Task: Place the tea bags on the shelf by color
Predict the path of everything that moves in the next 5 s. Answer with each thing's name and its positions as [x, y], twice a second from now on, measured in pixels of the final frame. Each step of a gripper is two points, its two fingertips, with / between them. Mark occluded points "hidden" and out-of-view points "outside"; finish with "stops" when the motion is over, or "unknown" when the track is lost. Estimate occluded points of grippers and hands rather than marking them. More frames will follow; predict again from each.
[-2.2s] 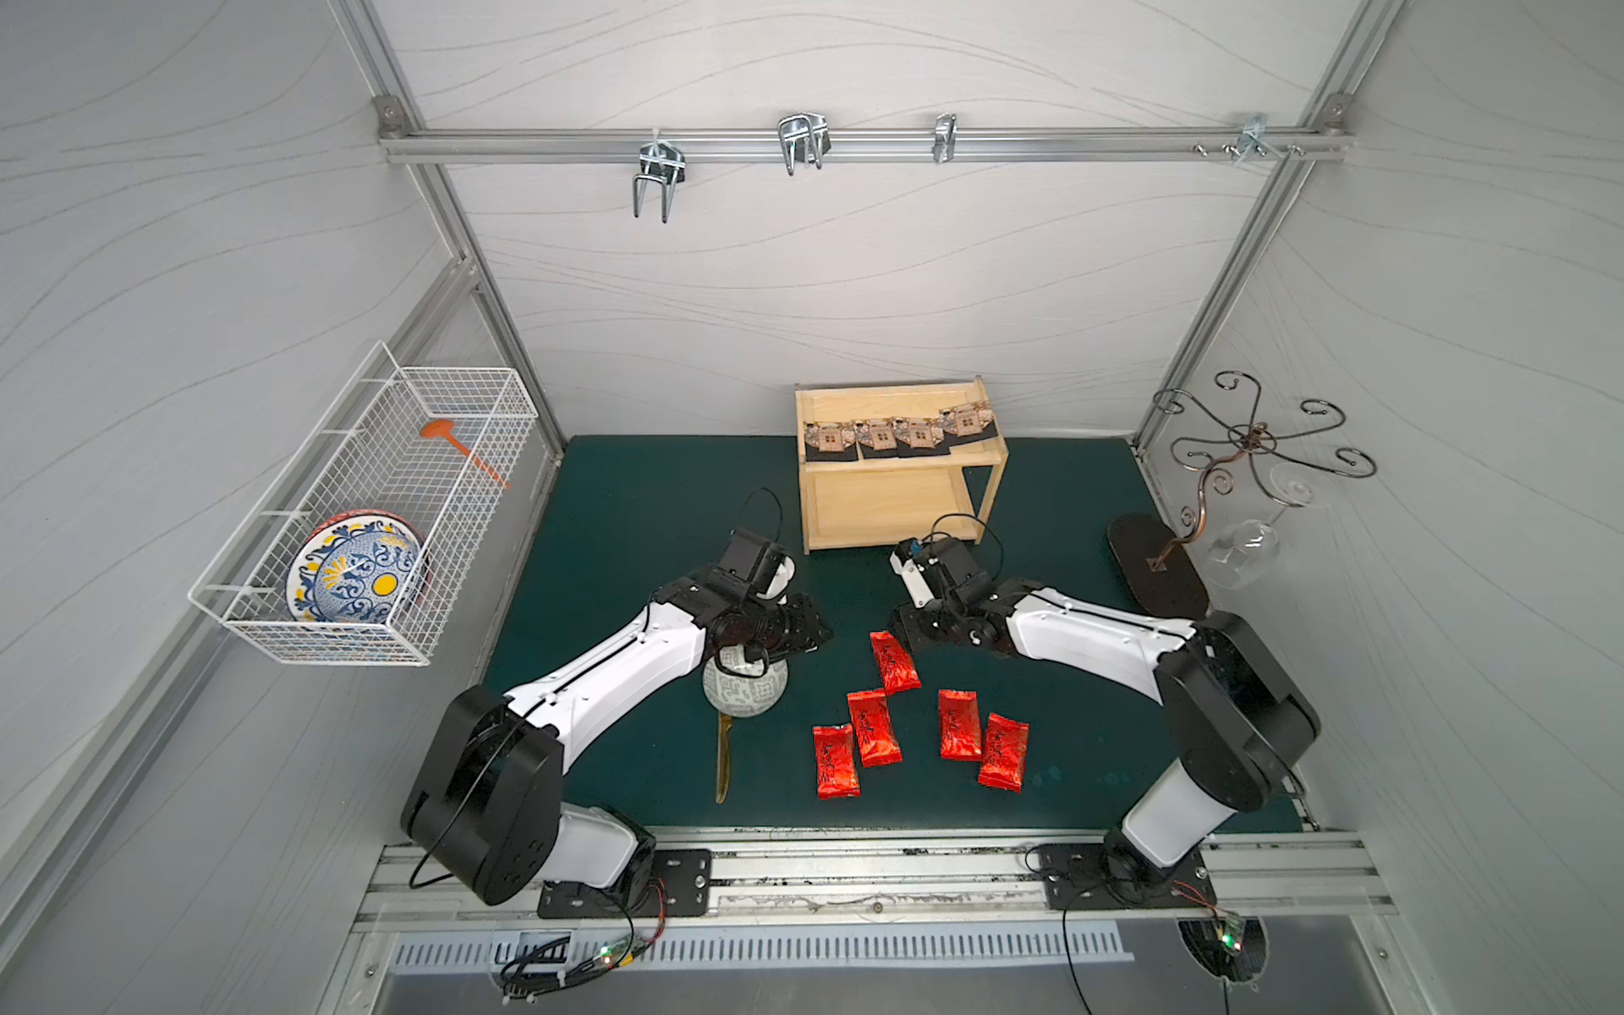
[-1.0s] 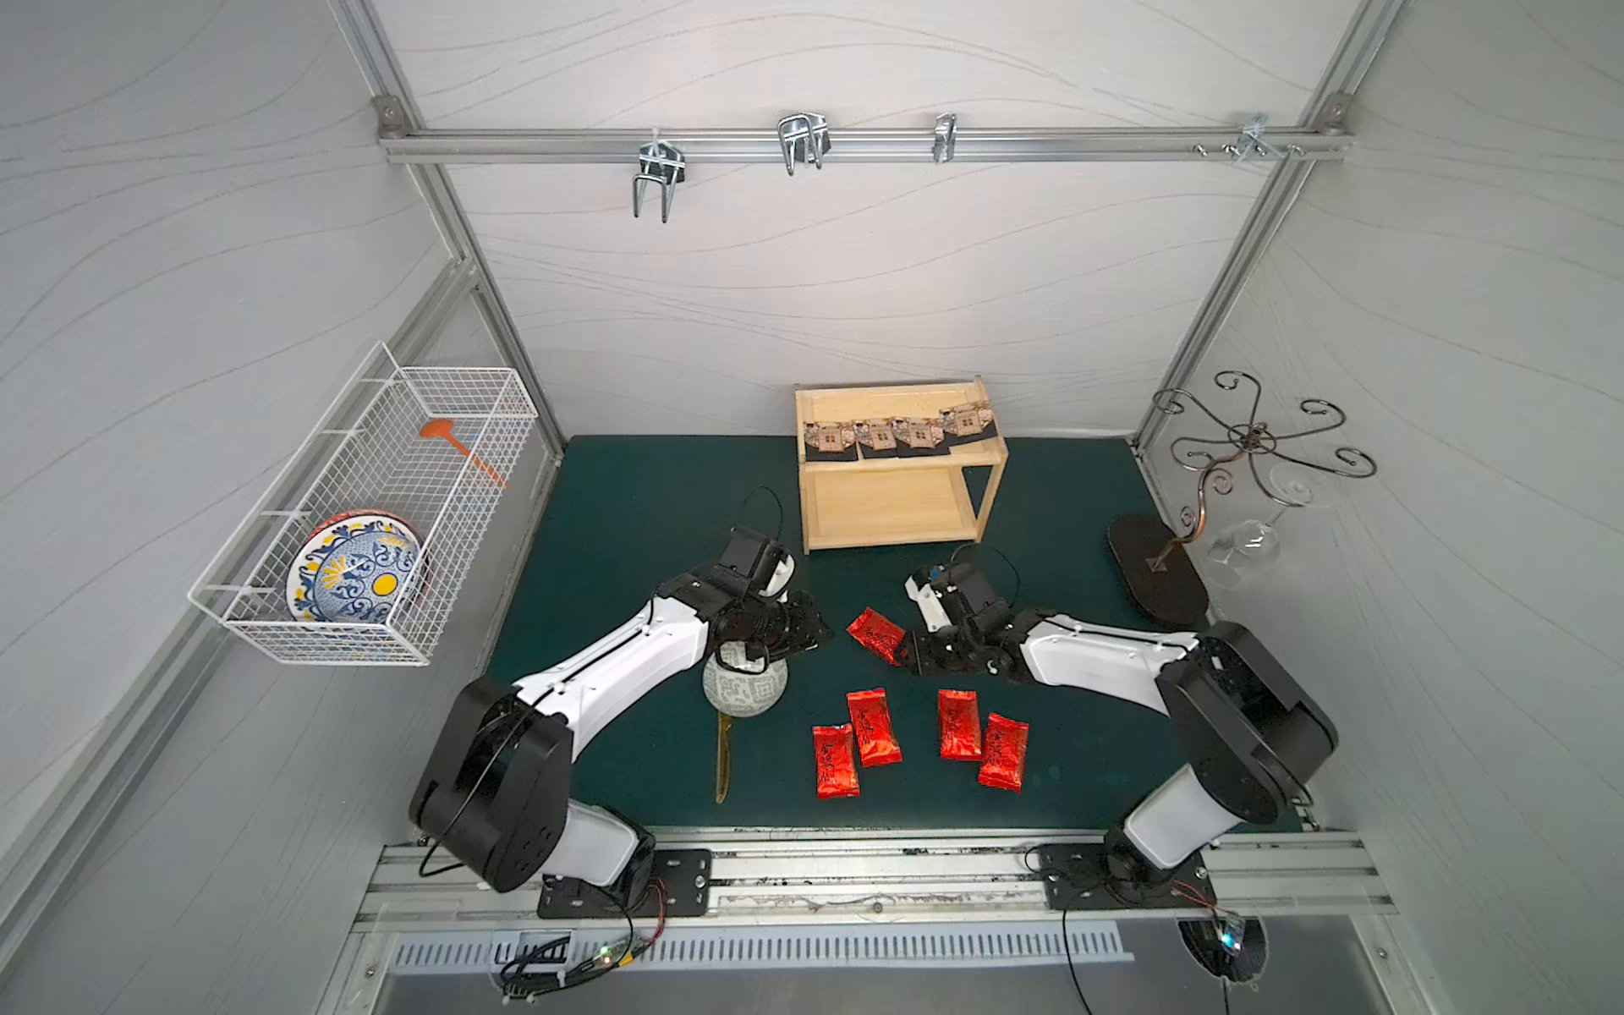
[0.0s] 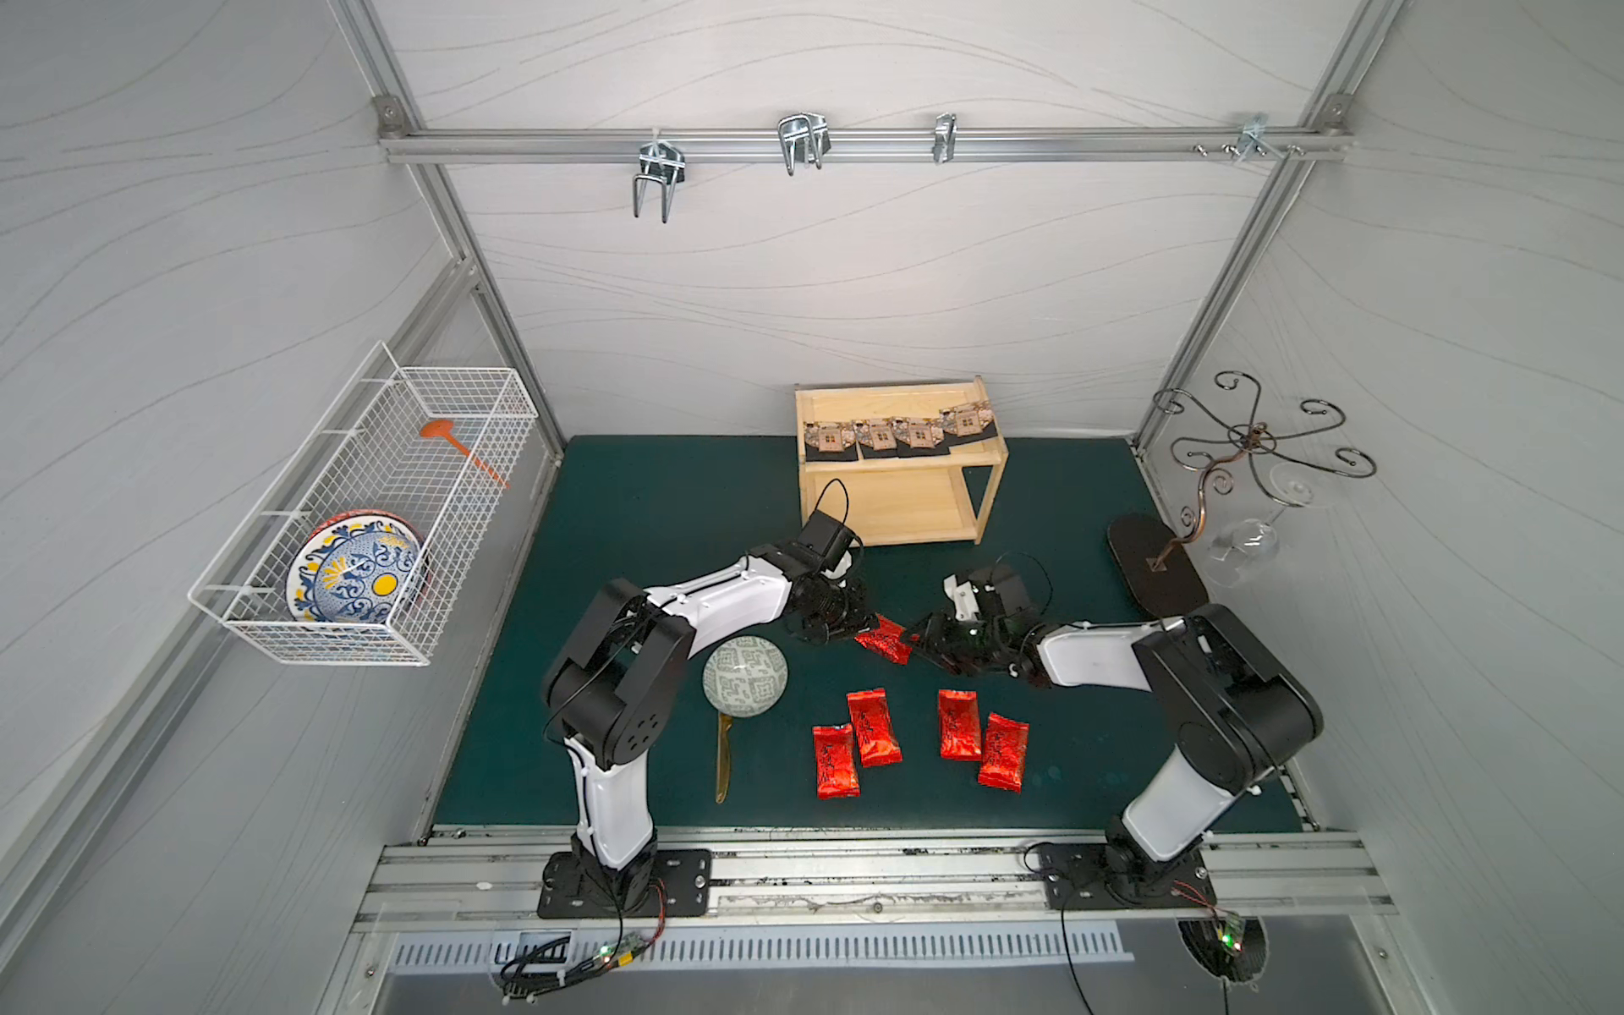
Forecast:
red tea bag: [883, 637] [882, 625] [881, 614] [861, 571] [837, 520] [825, 511] stops
left gripper: [868, 629]/[873, 619] [839, 609]/[844, 595] [810, 588]/[815, 571] [791, 601]/[795, 584] [774, 622]/[776, 606] [773, 622]/[776, 606] [772, 622]/[774, 606] [771, 622]/[774, 606] [771, 622]/[774, 606] [774, 623]/[777, 608] [800, 640]/[802, 625]
right gripper: [906, 645]/[911, 627] [908, 635]/[912, 622] [910, 626]/[913, 618] [882, 586]/[886, 578] [845, 538]/[853, 530] [832, 531]/[839, 523] [819, 533]/[827, 525] [817, 537]/[825, 529] [815, 542]/[829, 532] [835, 562]/[850, 548] [870, 657]/[885, 641]

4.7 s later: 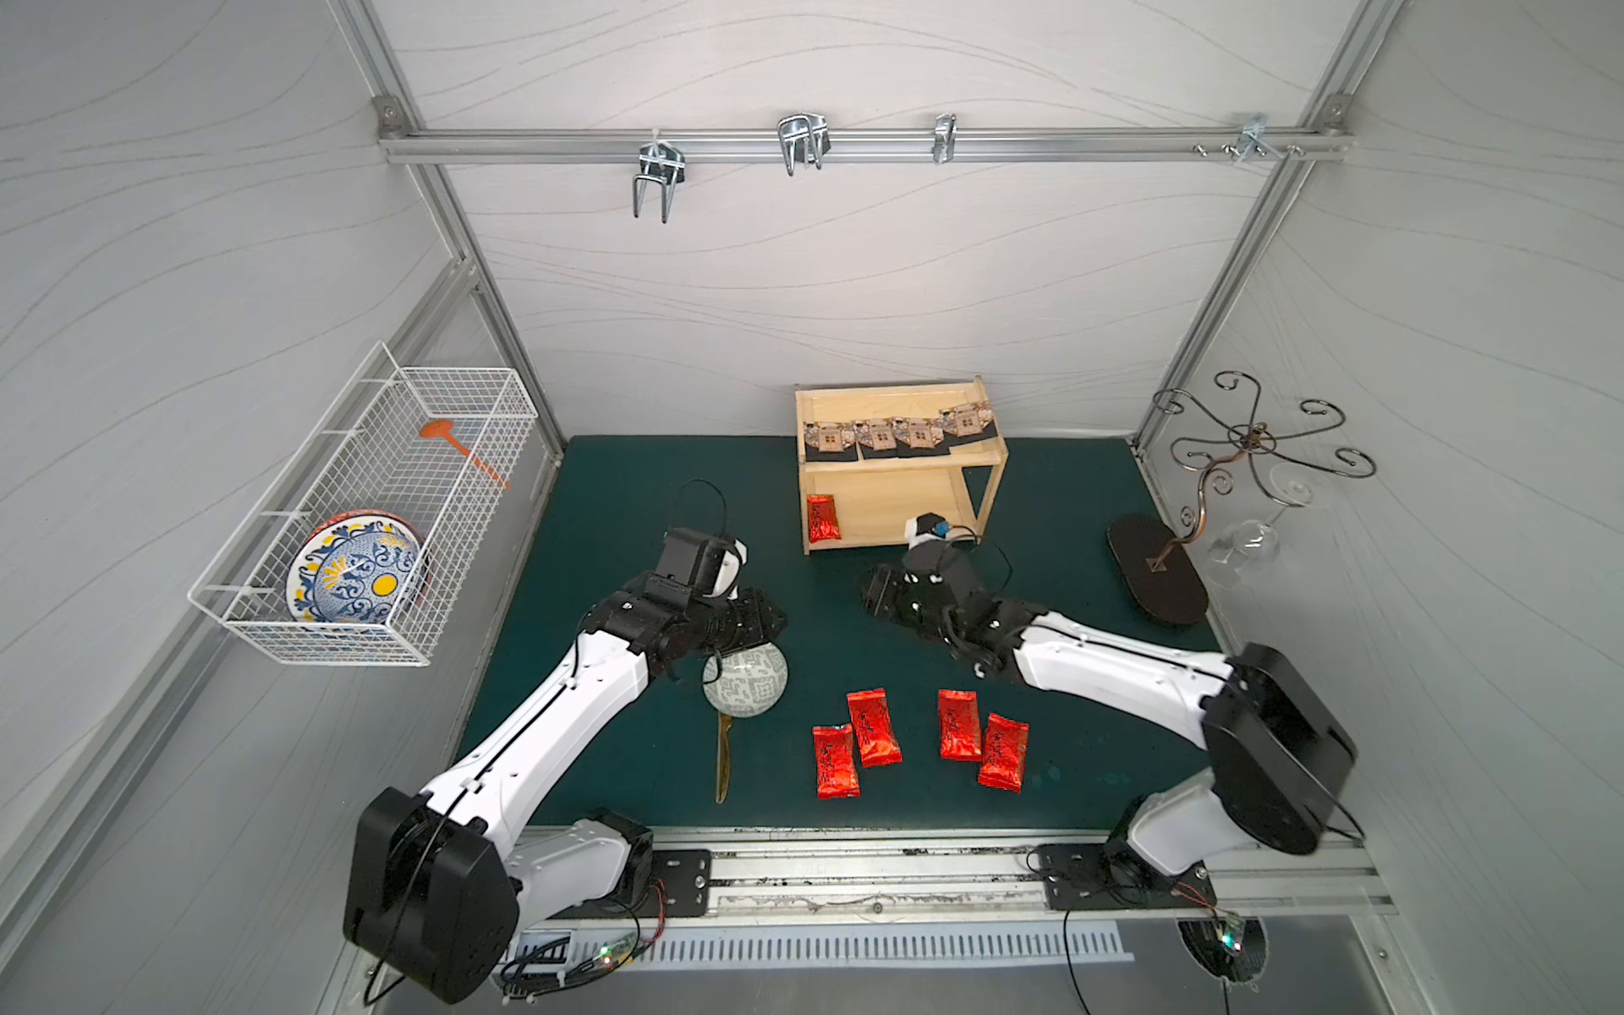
red tea bag: [873, 728] [873, 728] [867, 722] [863, 718] [863, 718] [864, 718] [868, 693] [873, 638] [877, 610] stops
left gripper: [784, 629]/[787, 614] [813, 649]/[816, 634] [834, 660]/[838, 645] [843, 673]/[851, 659] [845, 690]/[860, 680] [843, 694]/[853, 687] [843, 673]/[849, 668] [843, 626]/[846, 620] [843, 602]/[846, 594] stops
right gripper: [863, 594]/[878, 573] [877, 712]/[891, 700] [882, 751]/[893, 743] [881, 746]/[891, 738] [881, 746]/[891, 738] [881, 746]/[892, 733] [888, 722]/[899, 705] [905, 670]/[912, 651] [912, 638]/[917, 619] [910, 628]/[915, 614] [908, 622]/[911, 614]

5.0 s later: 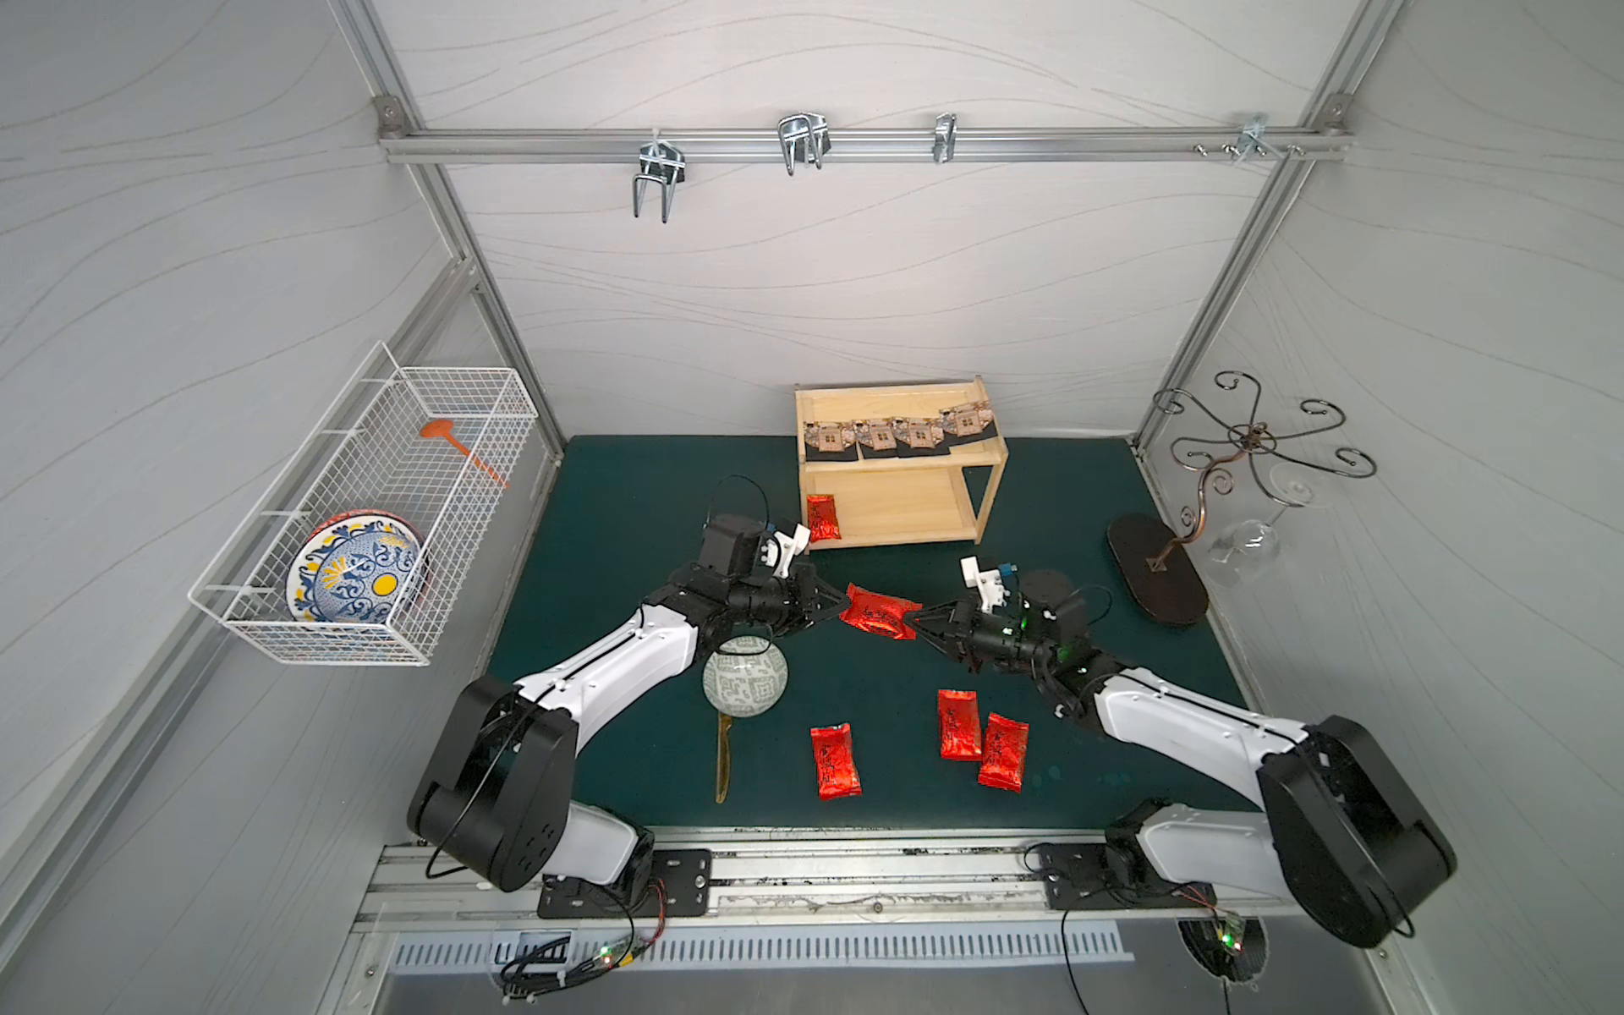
red tea bag: [881, 612] [875, 573] [867, 518] [862, 503] stops
red tea bag: [835, 761] [835, 761] [835, 761] [835, 761] [835, 761] [835, 761] [835, 761] [835, 761] [835, 761] hidden [845, 708]
left gripper: [843, 609]/[845, 594] [807, 612]/[809, 591] [798, 628]/[801, 608] [795, 632]/[798, 612] [794, 632]/[797, 612] [794, 632]/[797, 612] [793, 632]/[795, 612] [791, 630]/[793, 610] [782, 648]/[782, 627] stops
right gripper: [908, 622]/[911, 614] [901, 586]/[906, 579] [878, 535]/[885, 528] [868, 521]/[876, 513] [861, 520]/[869, 513] [853, 526]/[861, 518] [849, 534]/[861, 525] [841, 570]/[858, 554] [822, 776]/[832, 754] [823, 799]/[836, 791] [845, 752]/[855, 745]

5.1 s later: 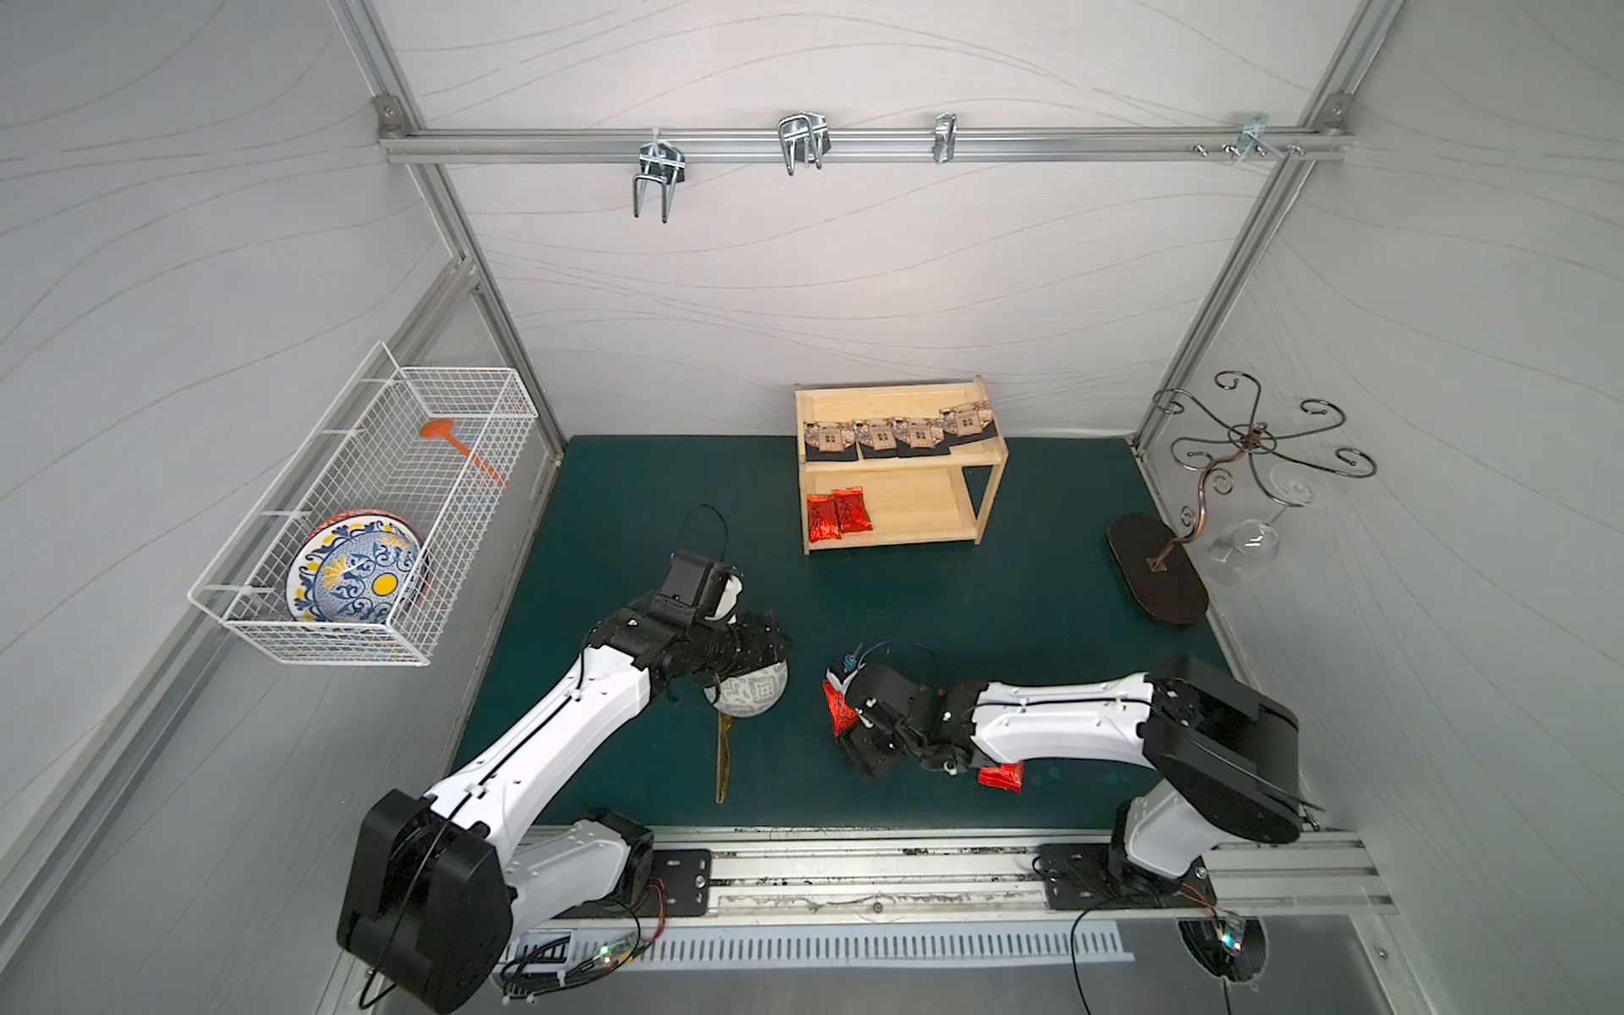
red tea bag: [845, 708] [841, 688] [841, 679] [841, 679] [842, 678] [845, 661] [849, 643] [854, 623] [855, 610] [855, 607] [866, 599]
left gripper: [789, 655]/[789, 634] [807, 662]/[813, 643] [817, 664]/[824, 649] [821, 663]/[827, 652] [824, 662]/[830, 654] [827, 646]/[832, 638] [827, 628]/[832, 620] [827, 612]/[832, 604] [825, 602]/[828, 594] stops
right gripper: [848, 746]/[858, 738] [860, 715]/[869, 708] [865, 702]/[872, 694] [864, 700]/[871, 691] [863, 698]/[870, 688] [869, 683]/[875, 667] [876, 668]/[881, 650] [884, 647]/[889, 629] [890, 630]/[893, 613] [886, 617]/[888, 607] [897, 612]/[900, 603]

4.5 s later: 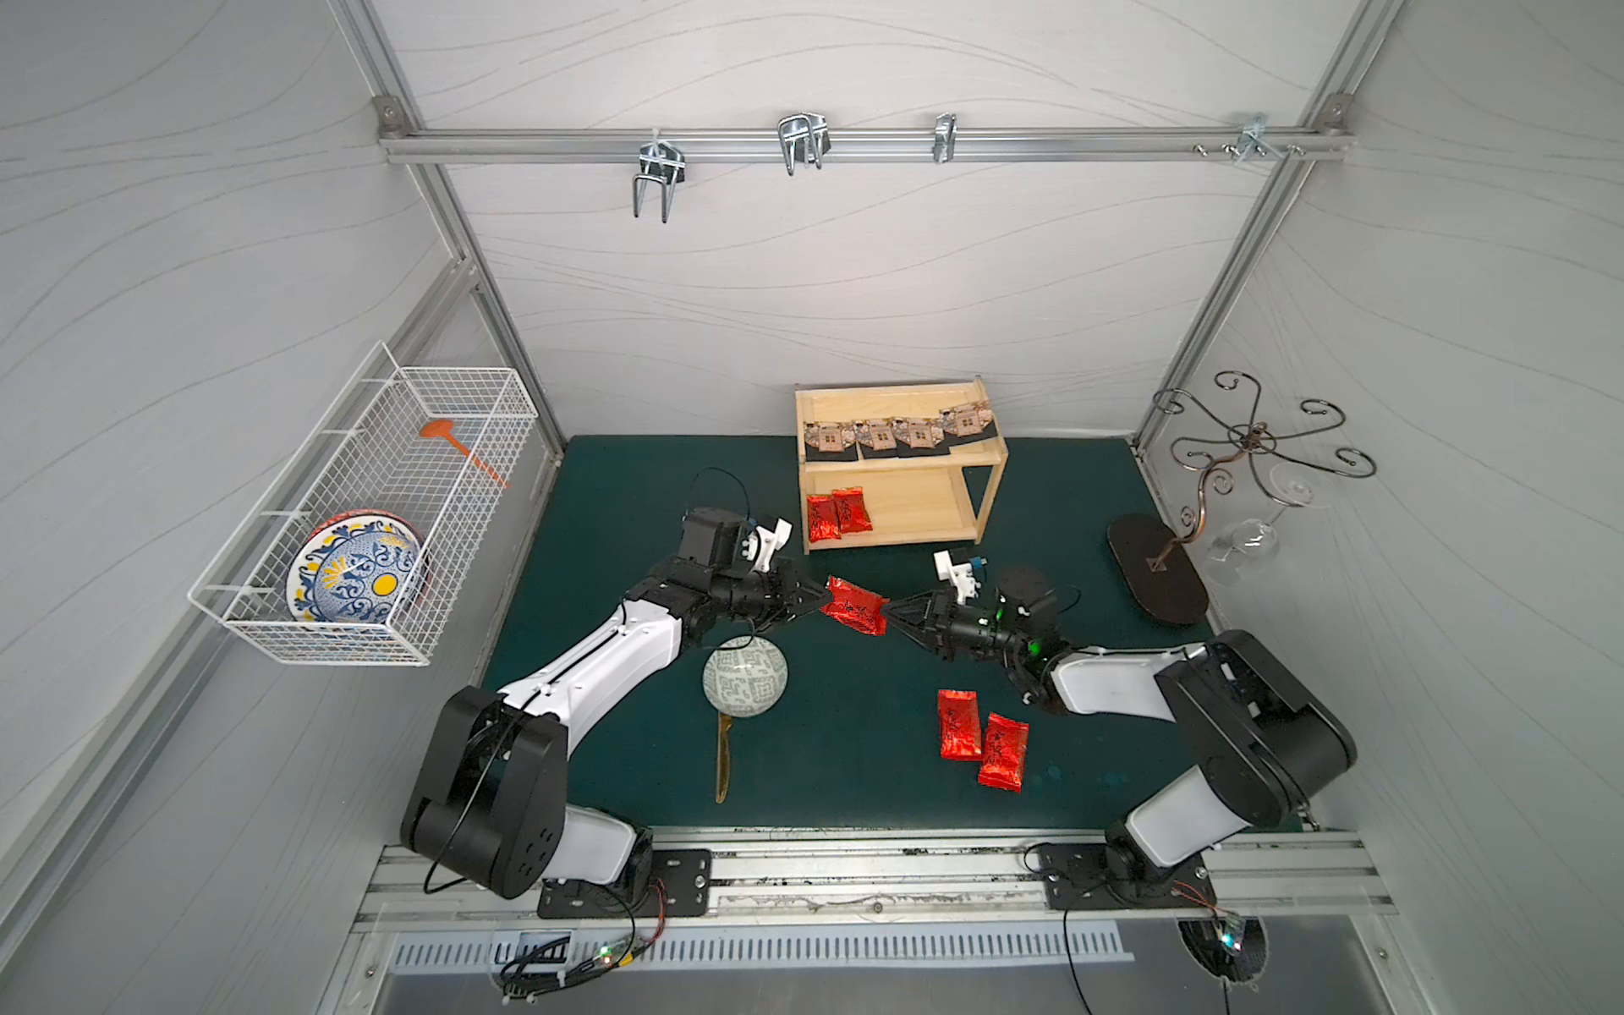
red tea bag: [855, 606] [867, 598] [879, 590] [893, 553] [898, 505] [886, 497] stops
left gripper: [825, 599]/[827, 591] [819, 600]/[821, 587] [813, 601]/[815, 583] [807, 607]/[810, 588] [803, 614]/[806, 596] [802, 614]/[804, 596] [802, 614]/[804, 596] [803, 617]/[806, 599] [818, 632]/[820, 615] [844, 652]/[847, 635] [850, 659]/[852, 641]
right gripper: [886, 617]/[888, 606] [898, 612]/[901, 602] [910, 607]/[914, 598] [917, 573]/[923, 565] [911, 527]/[919, 519] [897, 518]/[904, 510] [886, 523]/[897, 515] [874, 557]/[888, 543] [877, 643]/[884, 619] [924, 715]/[923, 690] [927, 750]/[920, 709]

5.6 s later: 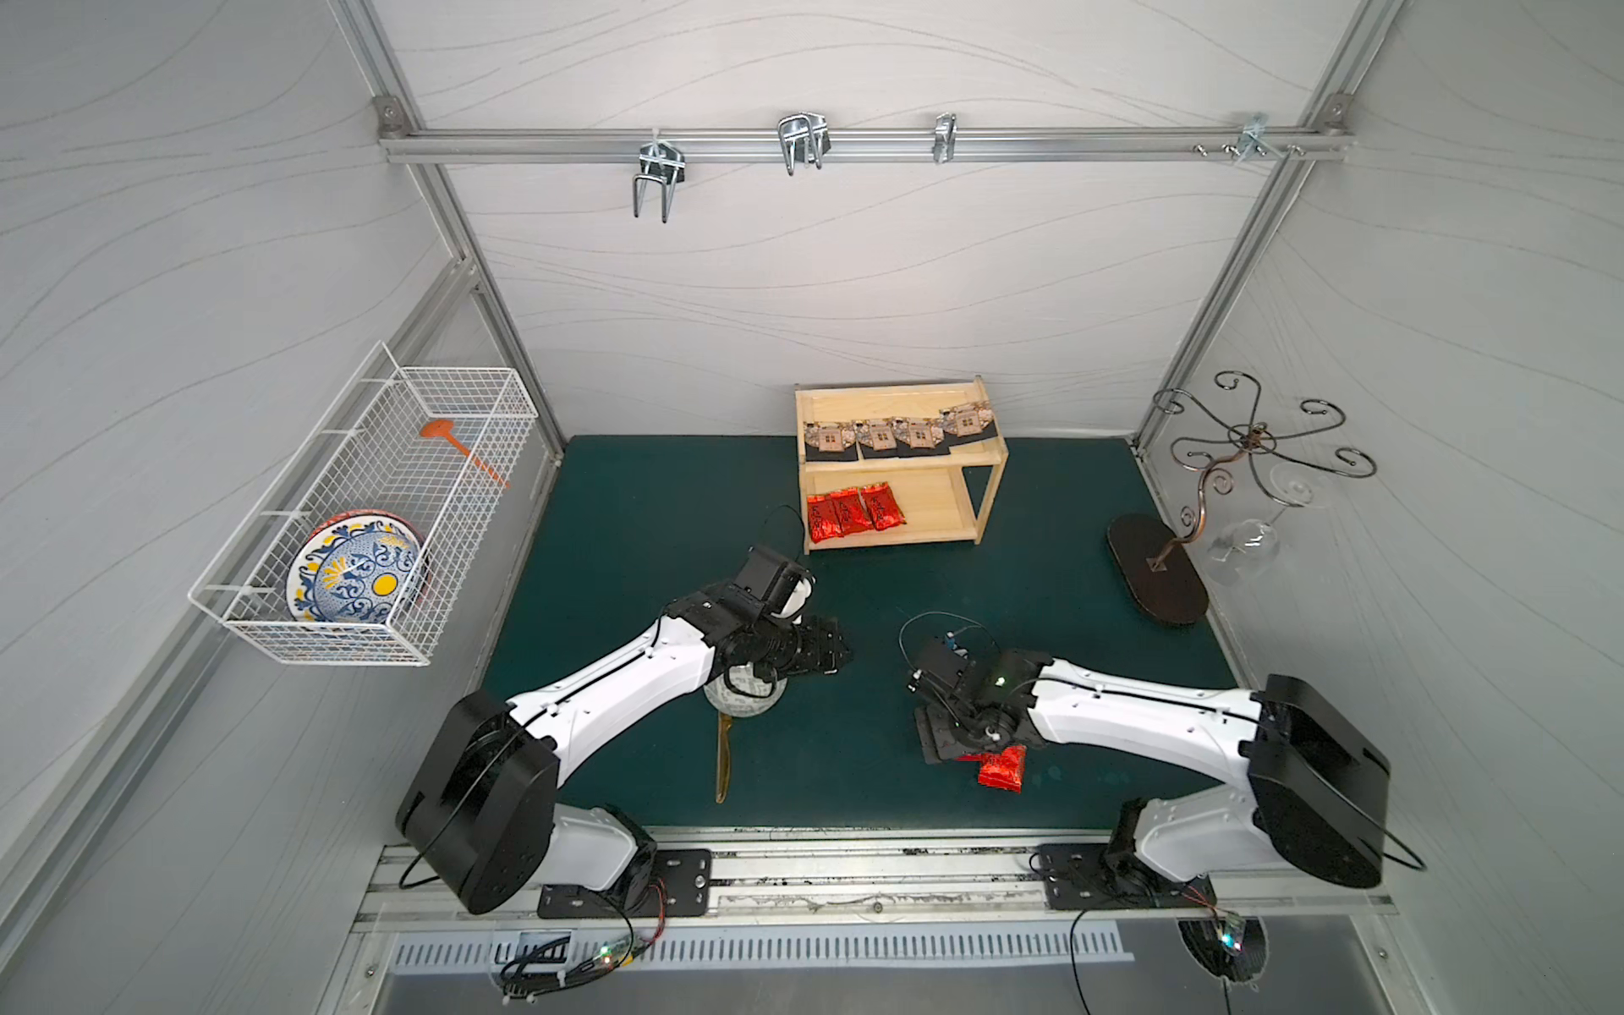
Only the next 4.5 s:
red tea bag: [959, 726] [939, 723] [898, 718] [896, 718] [898, 718] [904, 687] [905, 638] [909, 615] [911, 606] [934, 543]
left gripper: [848, 662]/[850, 645] [848, 665]/[850, 647] [855, 667]/[858, 650] [873, 688]/[881, 672] [881, 698]/[891, 683] [881, 669]/[887, 662] [877, 626]/[880, 619] [875, 609]/[880, 600] [870, 609]/[875, 594] [840, 604]/[843, 584]
right gripper: [926, 759]/[919, 716] [926, 736]/[919, 713] [906, 749]/[908, 736] [913, 738]/[921, 728] [913, 738]/[921, 728] [921, 712]/[929, 695] [928, 658]/[934, 645] [930, 631]/[936, 621] [939, 627]/[944, 619] [952, 566]/[959, 558]

